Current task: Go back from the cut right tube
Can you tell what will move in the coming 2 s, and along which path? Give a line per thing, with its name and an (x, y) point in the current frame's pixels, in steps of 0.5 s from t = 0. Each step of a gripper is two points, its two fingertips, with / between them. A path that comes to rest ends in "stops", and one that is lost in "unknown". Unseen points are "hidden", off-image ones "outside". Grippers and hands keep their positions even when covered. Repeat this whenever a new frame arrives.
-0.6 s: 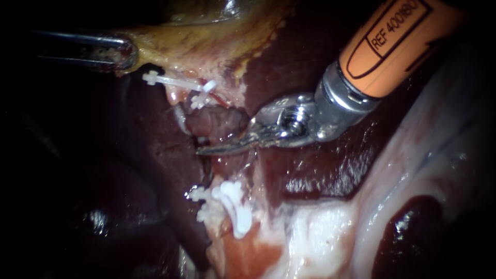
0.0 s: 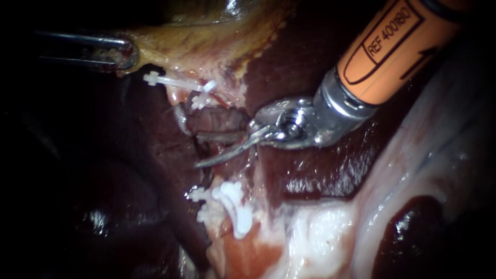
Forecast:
yellow-green gallbladder: (215, 37) (215, 37) (215, 37) (225, 41) (236, 48)
left gripper: (137, 50)/(133, 64) (137, 50)/(133, 64) (136, 51)/(133, 65) (155, 59)/(152, 73) (187, 74)/(184, 88)
right gripper: (197, 136)/(194, 167) (224, 139)/(222, 179) (303, 132)/(306, 182) (316, 128)/(319, 179) (316, 129)/(320, 180)

